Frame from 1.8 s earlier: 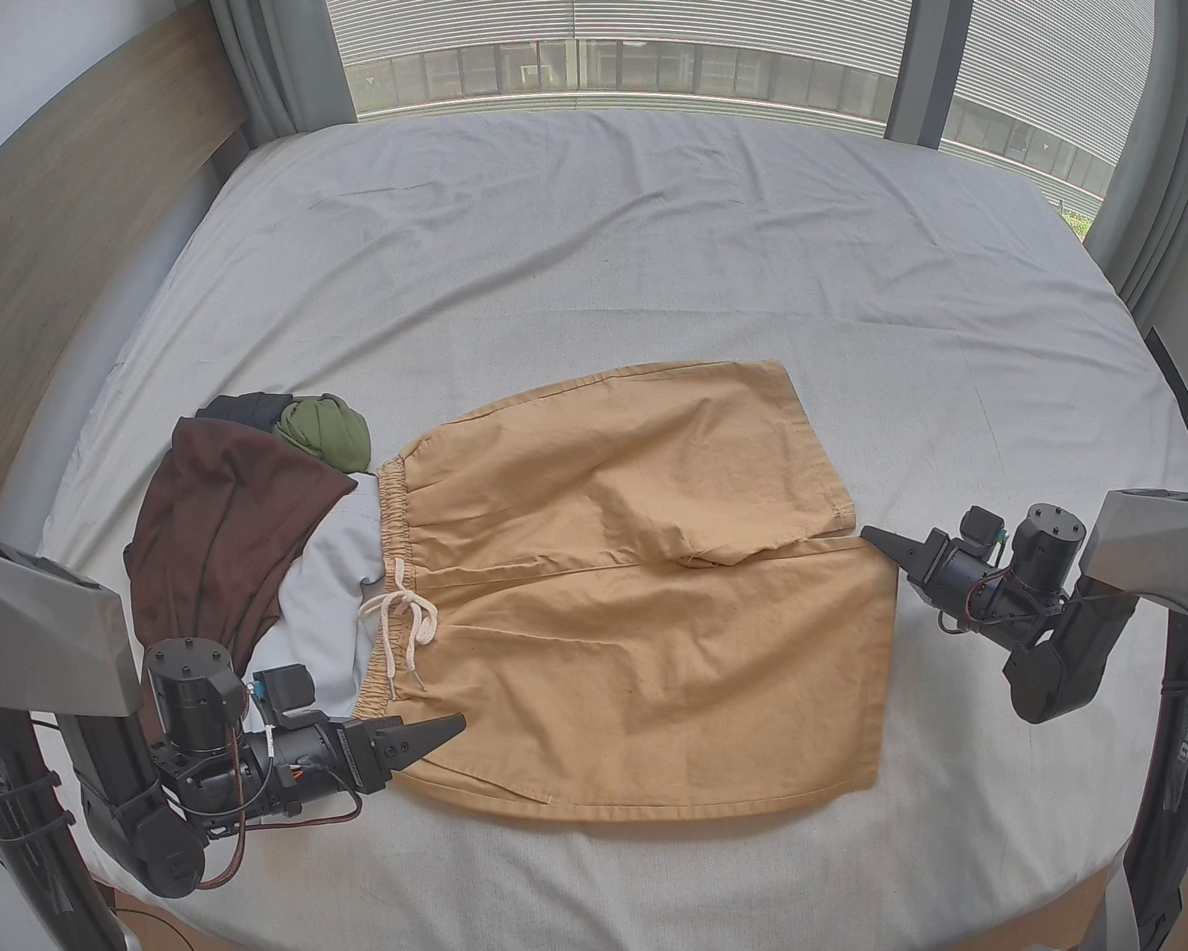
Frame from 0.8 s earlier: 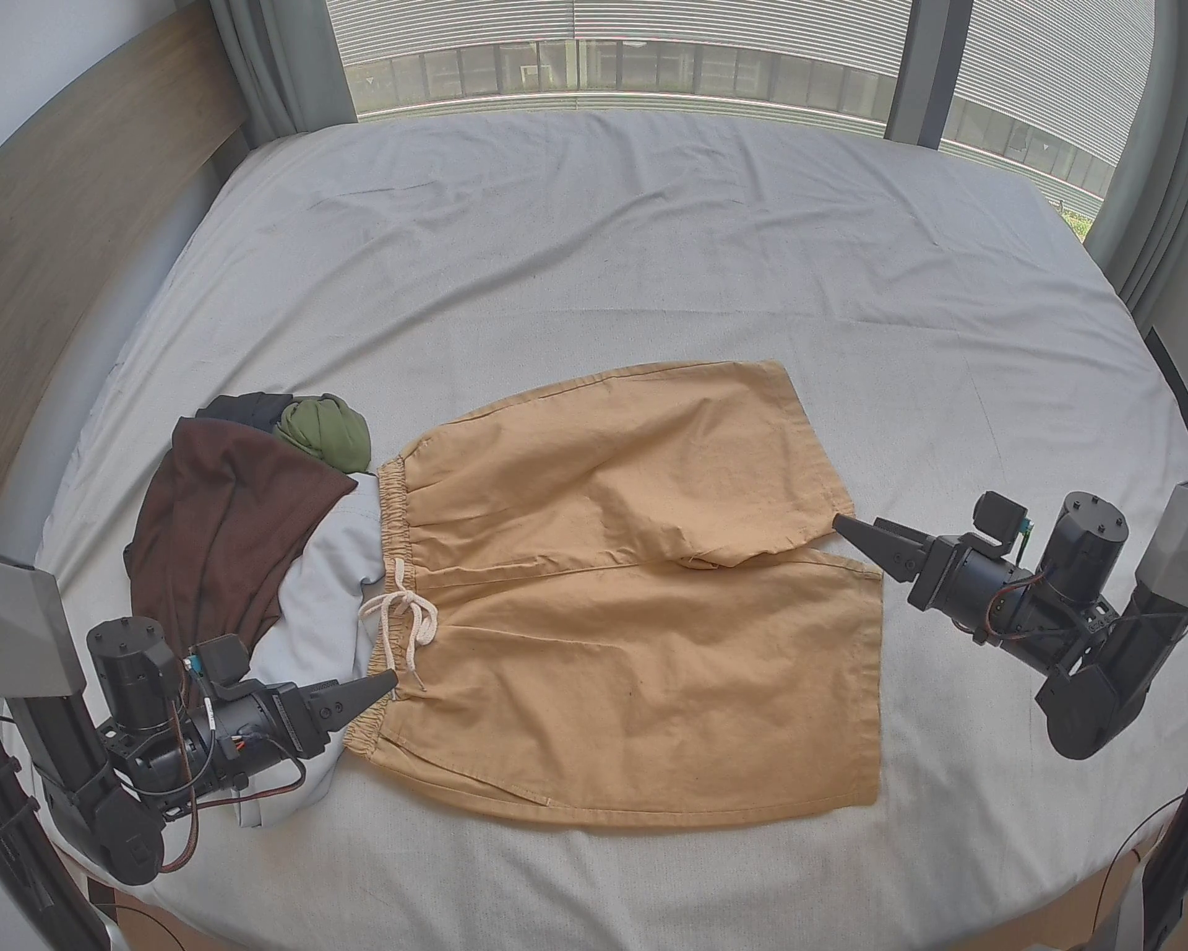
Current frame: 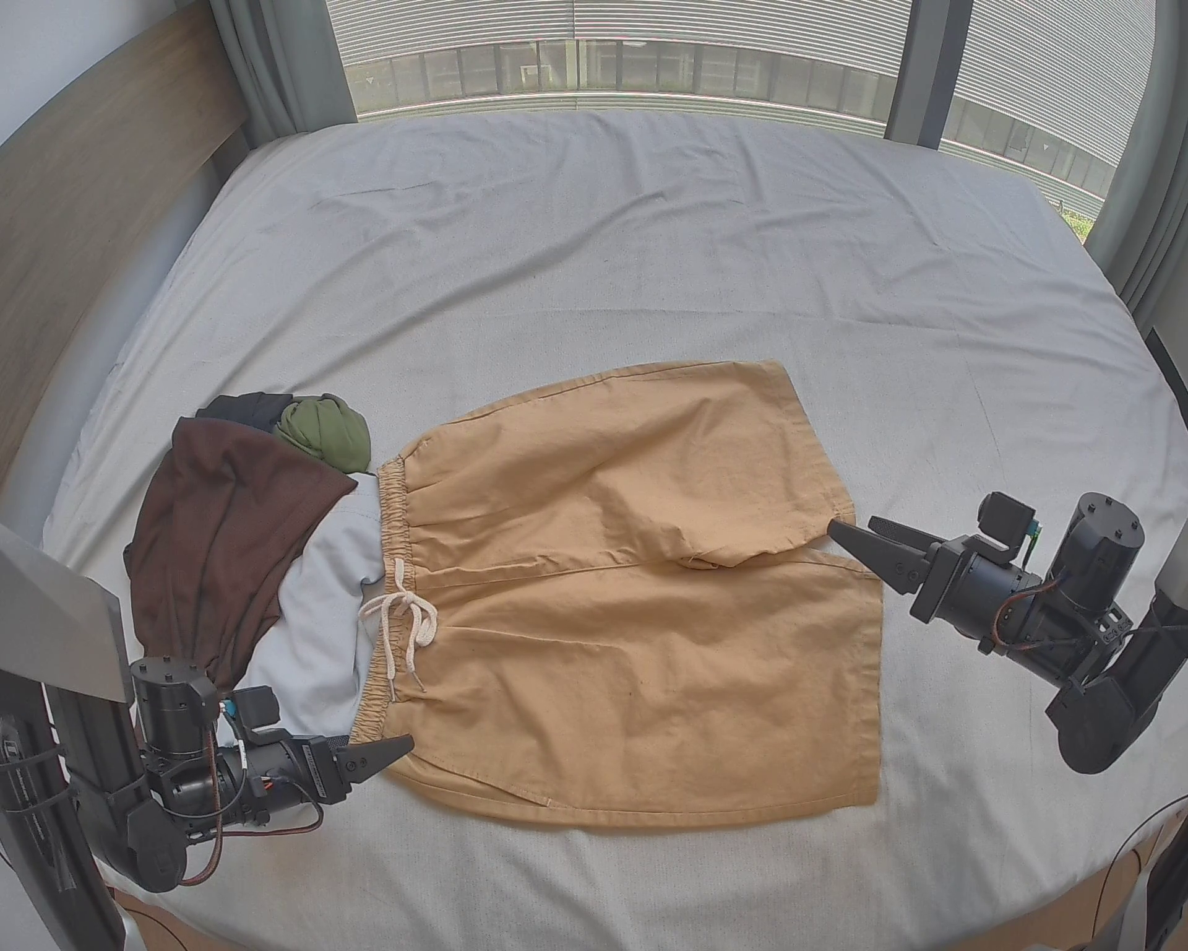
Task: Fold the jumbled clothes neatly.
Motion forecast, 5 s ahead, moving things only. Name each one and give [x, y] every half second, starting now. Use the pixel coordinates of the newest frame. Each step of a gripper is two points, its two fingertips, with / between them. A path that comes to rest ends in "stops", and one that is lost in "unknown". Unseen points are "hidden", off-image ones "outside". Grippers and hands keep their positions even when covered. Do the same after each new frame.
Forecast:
robot's left gripper: [350, 742]/[409, 743] [341, 742]/[399, 741] [360, 741]/[419, 743] [362, 736]/[420, 736] [386, 735]/[391, 735] stops
robot's right gripper: [835, 520]/[876, 516] [833, 524]/[873, 519] [831, 525]/[871, 520] [830, 527]/[870, 522] [830, 549]/[872, 541] [832, 720]/[885, 684] [843, 798]/[897, 761] [831, 798]/[884, 763] [827, 804]/[862, 783] [846, 793]/[849, 791] [821, 800]/[870, 772]

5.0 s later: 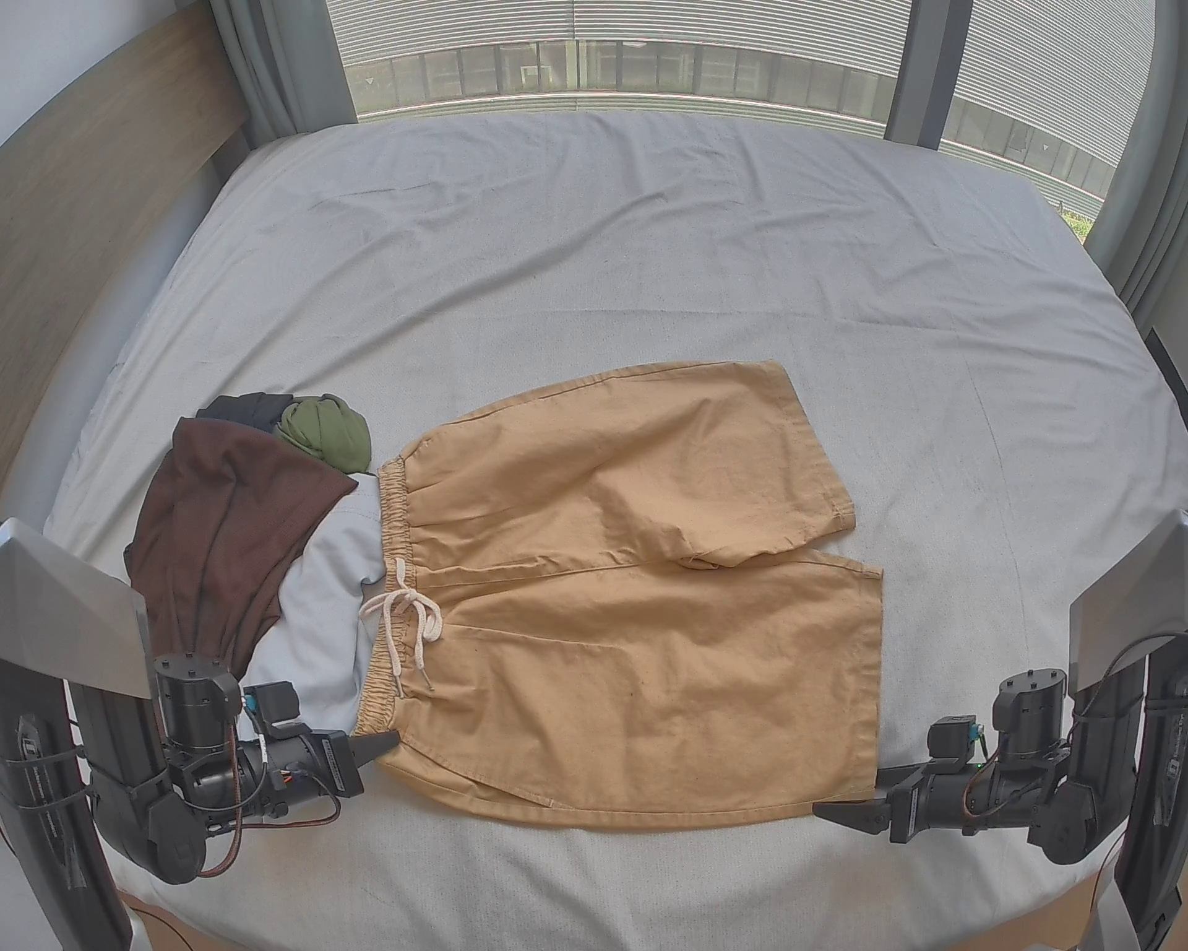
tan drawstring shorts: [629, 604] [630, 605] [631, 607] [629, 602] [627, 594] [624, 585] [621, 562] [619, 536] [621, 522] [623, 516] [628, 511]
robot's left gripper: [392, 737]/[397, 737] [393, 737]/[397, 738] [392, 759]/[397, 759] [394, 797]/[399, 797] [389, 747]/[394, 747] [386, 691]/[391, 692] [381, 651]/[385, 650] [371, 603]/[375, 601] [365, 580]/[369, 578] [370, 567]/[374, 564] [371, 568]/[375, 566]
robot's right gripper: [821, 800]/[870, 772] [846, 783]/[850, 781] [850, 778]/[853, 776] [859, 798]/[862, 796] [867, 771]/[870, 769] [878, 678]/[881, 676] [890, 625]/[892, 624] [906, 550]/[909, 549] [912, 498]/[914, 497] [913, 462]/[915, 462] [904, 424]/[906, 424]

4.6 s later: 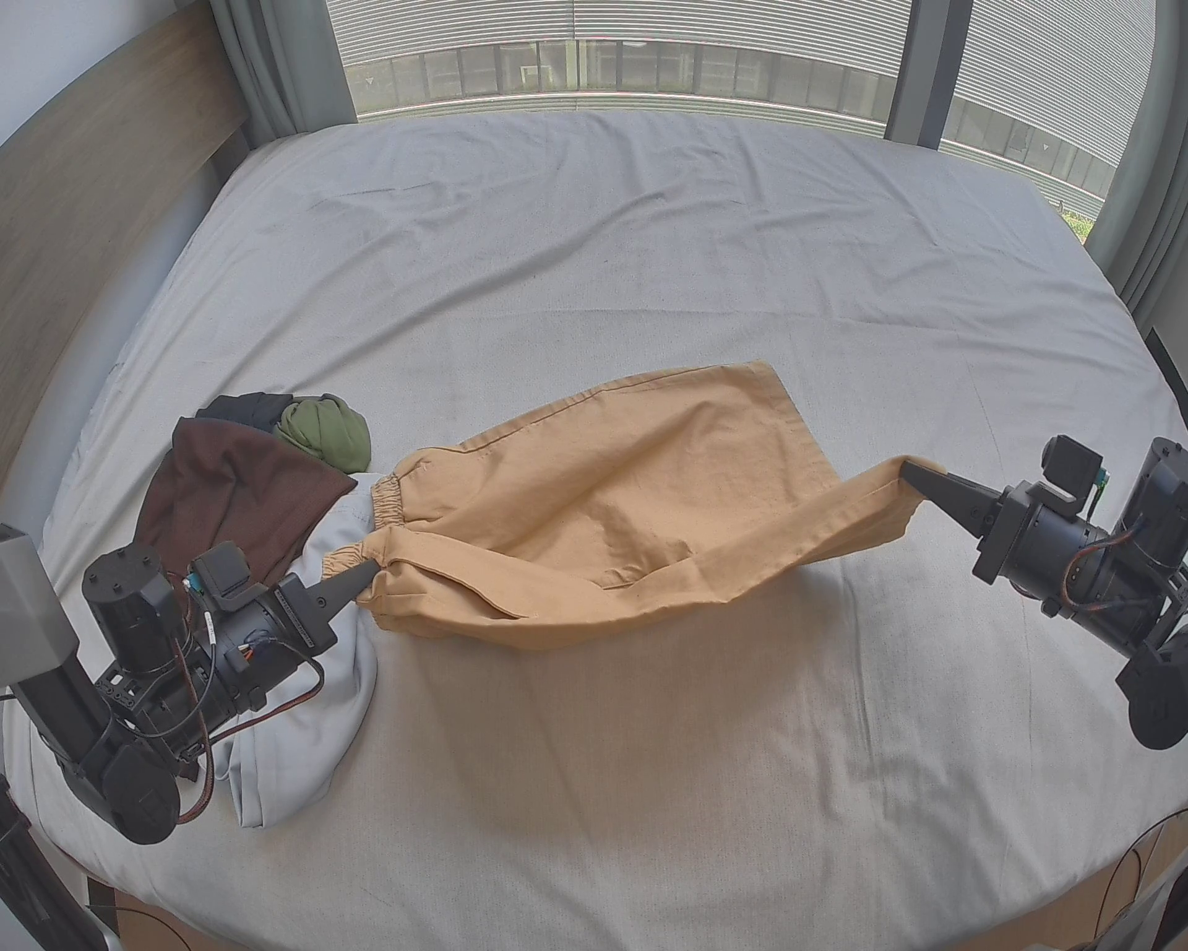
tan drawstring shorts: [624, 514] [630, 511] [636, 507] [640, 502] [640, 496] [641, 492] [642, 489] [638, 490] [632, 489] [621, 491] [616, 492]
robot's left gripper: [370, 567]/[374, 565] [371, 568]/[375, 565] [371, 567]/[375, 564] [372, 564]/[376, 562] [362, 518]/[366, 515] [370, 507]/[374, 504] [385, 503]/[389, 500] [381, 491]/[385, 488] [384, 482]/[388, 479] [366, 491]/[397, 464] [346, 480]/[392, 431]
robot's right gripper: [909, 461]/[911, 460] [904, 415]/[906, 415] [904, 396]/[906, 396] [896, 387]/[898, 388] [868, 361]/[870, 362] [846, 346]/[849, 347] [830, 336]/[832, 337] [825, 347]/[827, 348] [805, 338]/[808, 339] [784, 322]/[821, 335] [779, 358]/[829, 376]

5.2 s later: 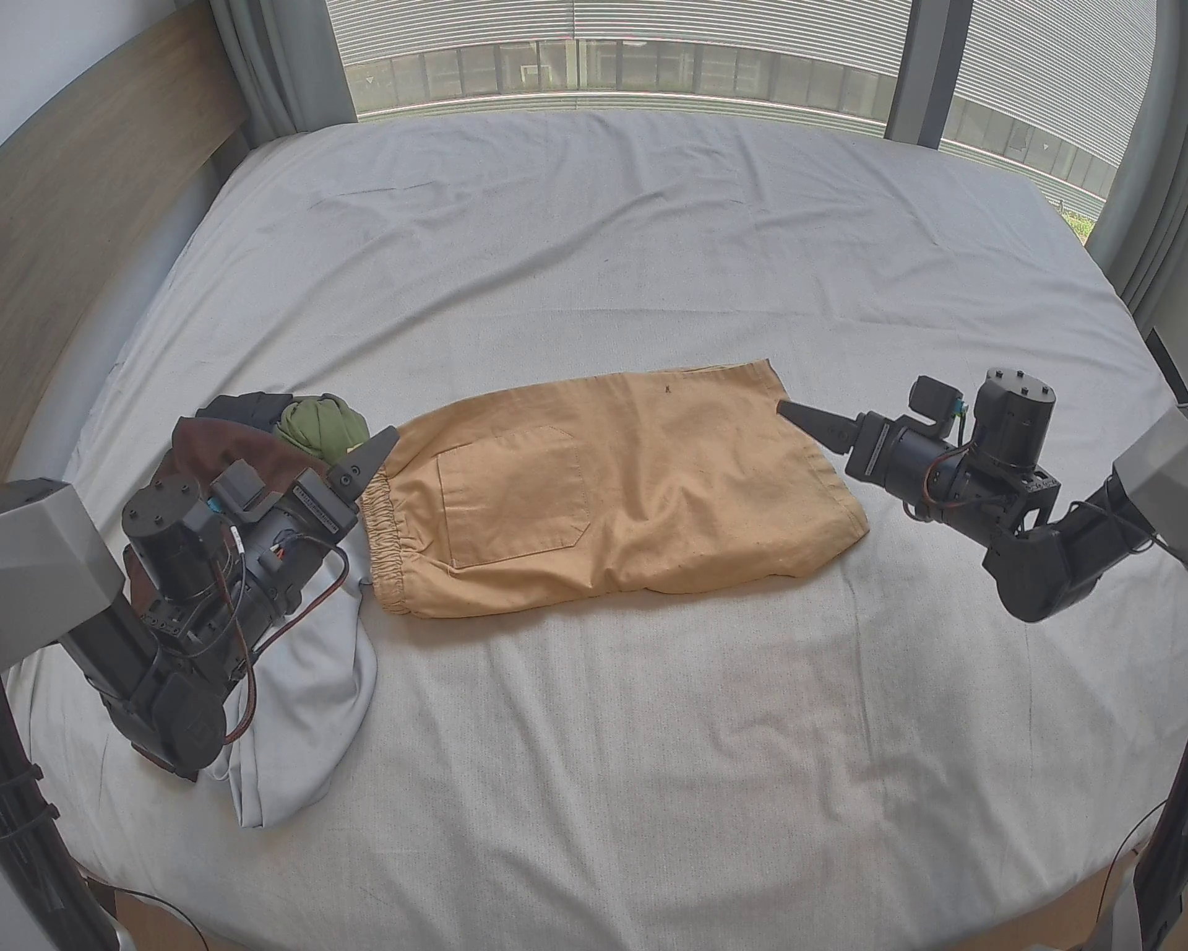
tan drawstring shorts: [616, 492] [616, 492] [616, 492] [616, 492] [616, 492] [616, 492] [617, 494] [627, 507] [641, 526] [671, 564] [700, 610]
robot's left gripper: [348, 482]/[393, 434] [366, 536]/[420, 510] [359, 541]/[421, 528] [358, 543]/[421, 531] [355, 542]/[417, 529] [354, 541]/[416, 528] [344, 538]/[405, 523] stops
robot's right gripper: [784, 398]/[834, 414] [762, 482]/[816, 491] [741, 549]/[800, 553] [743, 579]/[804, 582] [721, 565]/[783, 569] [699, 528]/[761, 543] [713, 533]/[743, 540] [728, 553]/[732, 554] [760, 575]/[764, 575] [788, 626]/[792, 626] [819, 698]/[824, 697]

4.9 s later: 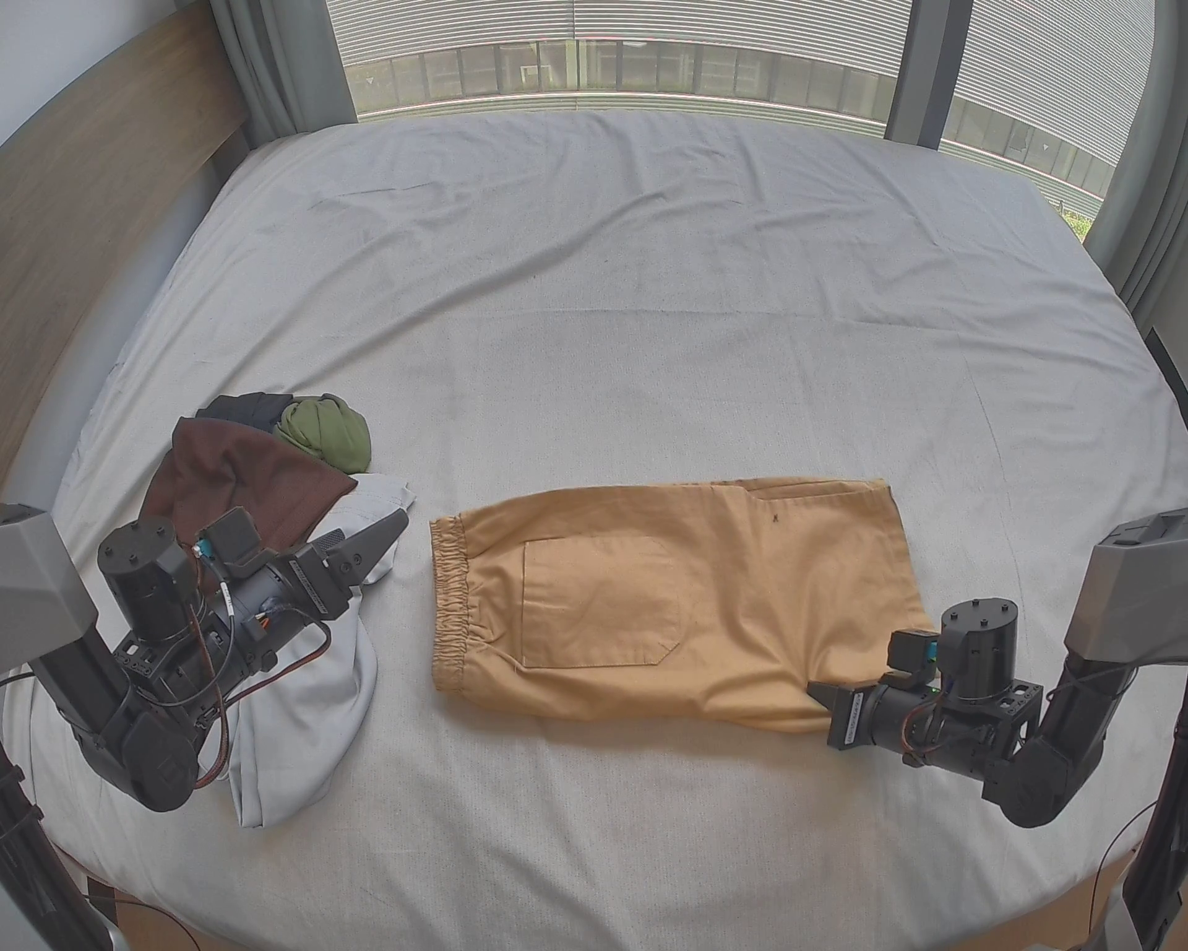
tan drawstring shorts: [696, 604] [715, 637] stops
robot's left gripper: [341, 532]/[401, 516] [341, 534]/[402, 519] [342, 536]/[403, 520] [348, 551]/[409, 537] [383, 604]/[447, 595] [422, 662]/[483, 648] [442, 693]/[502, 677] [468, 692]/[524, 668] [492, 678]/[539, 638] [491, 675]/[538, 635] [503, 652]/[509, 647]
robot's right gripper: [811, 679]/[816, 679] [831, 715]/[836, 714] [769, 802]/[838, 775] [707, 823]/[768, 779] [689, 700]/[739, 661] [776, 550]/[819, 539] [789, 537]/[832, 528] [788, 540]/[831, 531] [784, 547]/[827, 537] [782, 555]/[826, 544] [781, 559]/[825, 548]

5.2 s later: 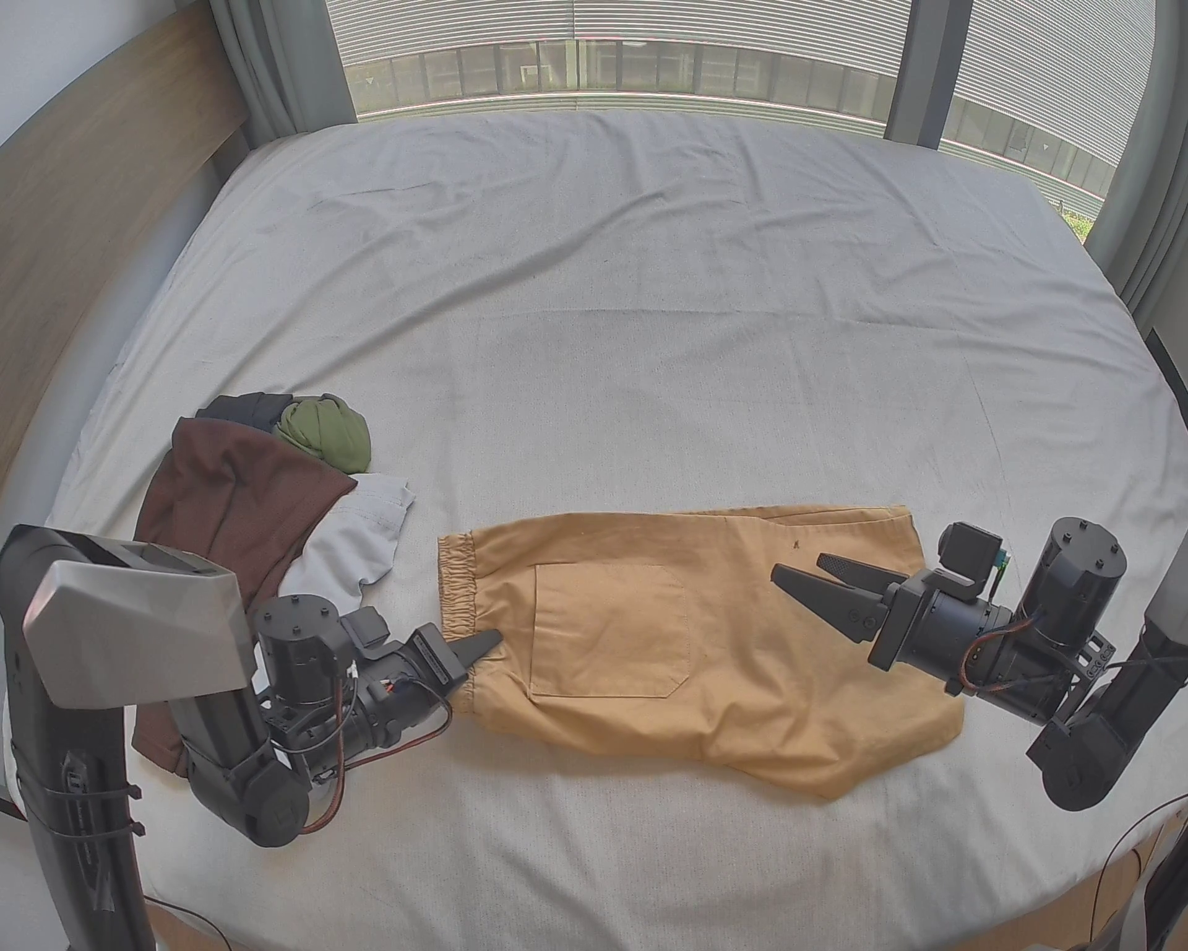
tan drawstring shorts: [709, 641] [661, 641] [620, 642] [626, 643] [659, 642] [685, 640] [704, 645] [715, 648] stops
robot's left gripper: [491, 641]/[497, 635] [422, 630]/[428, 624] [376, 618]/[381, 611] [401, 613]/[407, 608] [492, 597]/[499, 593] [573, 584]/[581, 580] [632, 589]/[641, 586] [675, 608]/[684, 606] [710, 611]/[719, 609] [709, 625]/[718, 622] [690, 621]/[740, 610]
robot's right gripper: [779, 565]/[824, 553] [769, 580]/[815, 566] [757, 593]/[805, 576] [751, 595]/[799, 576] [777, 560]/[823, 547] [839, 479]/[878, 482] [873, 429]/[906, 445] [871, 429]/[904, 446] [874, 424]/[906, 442] stops

